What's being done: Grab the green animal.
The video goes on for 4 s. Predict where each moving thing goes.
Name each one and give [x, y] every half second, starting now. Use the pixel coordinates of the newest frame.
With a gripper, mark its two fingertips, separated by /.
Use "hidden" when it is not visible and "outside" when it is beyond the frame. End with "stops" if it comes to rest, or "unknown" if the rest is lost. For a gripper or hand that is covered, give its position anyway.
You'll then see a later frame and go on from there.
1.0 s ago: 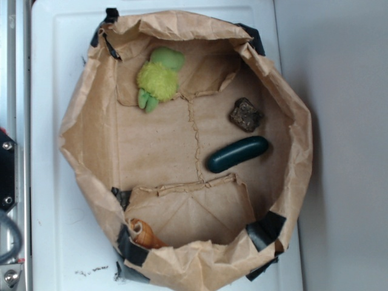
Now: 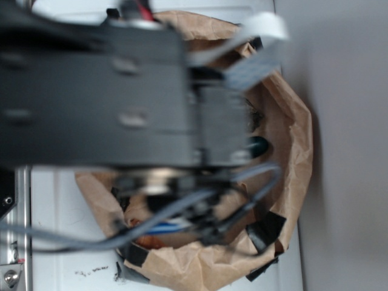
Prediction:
green plush animal: hidden [159, 78] [159, 78] hidden hidden [159, 78] [160, 78] [161, 81] [163, 87]
black robot gripper: [126, 168]/[162, 212] [193, 116]/[226, 155] [196, 115]/[225, 152] [178, 107]/[205, 143] [163, 84]/[191, 119] [148, 62]/[176, 96] [145, 63]/[172, 95] [151, 72]/[177, 102] [155, 77]/[178, 105]

